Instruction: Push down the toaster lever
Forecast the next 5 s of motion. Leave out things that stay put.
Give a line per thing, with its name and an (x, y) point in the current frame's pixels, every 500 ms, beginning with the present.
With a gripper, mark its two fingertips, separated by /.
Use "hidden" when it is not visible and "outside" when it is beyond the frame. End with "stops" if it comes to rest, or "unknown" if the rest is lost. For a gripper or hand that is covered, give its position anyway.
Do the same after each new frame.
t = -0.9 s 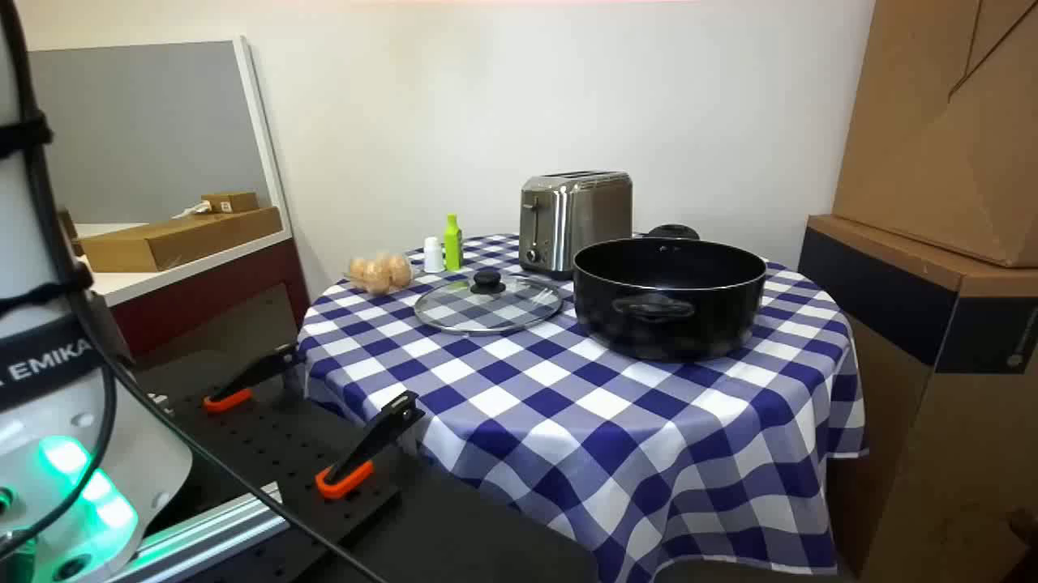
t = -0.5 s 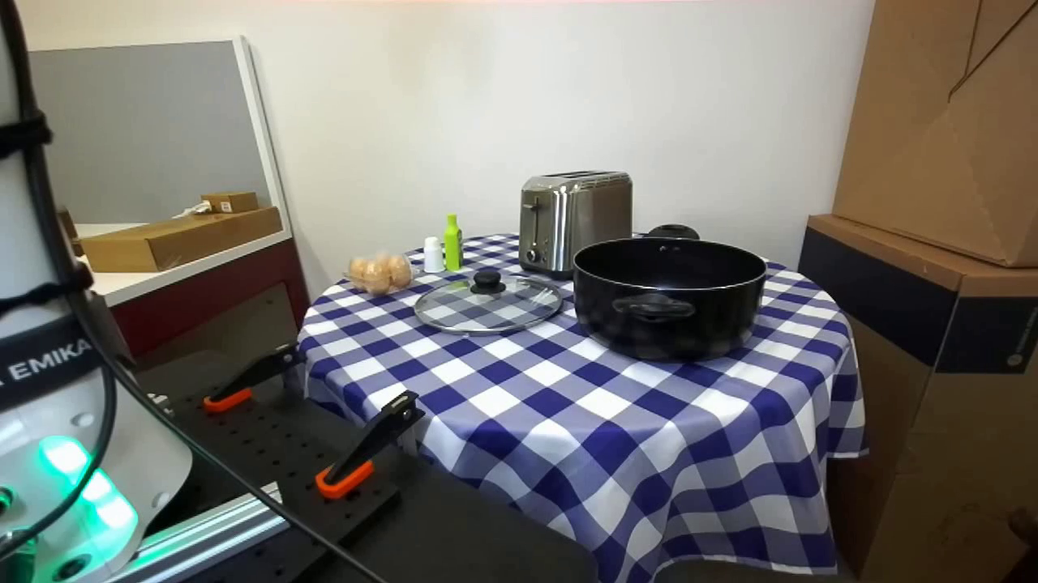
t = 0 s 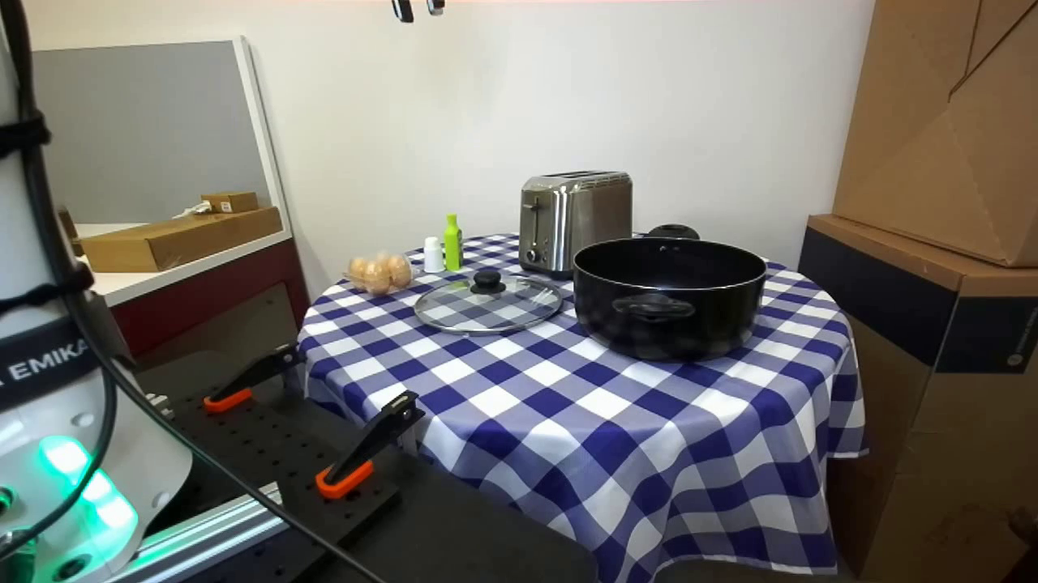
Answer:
toaster lever: (530, 206) (530, 206) (530, 206) (530, 206) (530, 206) (530, 206) (530, 206) (530, 215) (530, 237) stops
gripper: (442, 15)/(415, 24) (480, 73)/(480, 73) (512, 114)/(511, 114) (529, 142)/(529, 142) (533, 170)/(532, 170) (539, 183)/(539, 184) (534, 193)/(534, 193) (534, 209)/(534, 209) (531, 236)/(531, 236) stops

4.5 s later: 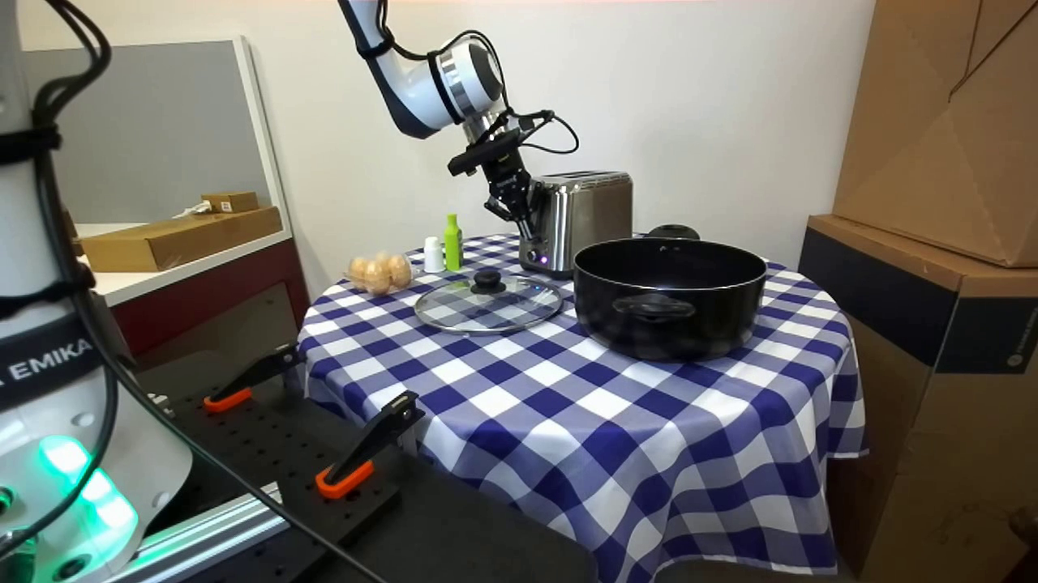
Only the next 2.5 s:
gripper: (531, 237)/(531, 237) (533, 236)/(533, 236) (510, 216)/(510, 216) (493, 181)/(483, 181) (485, 120)/(439, 119) (474, 82)/(409, 83)

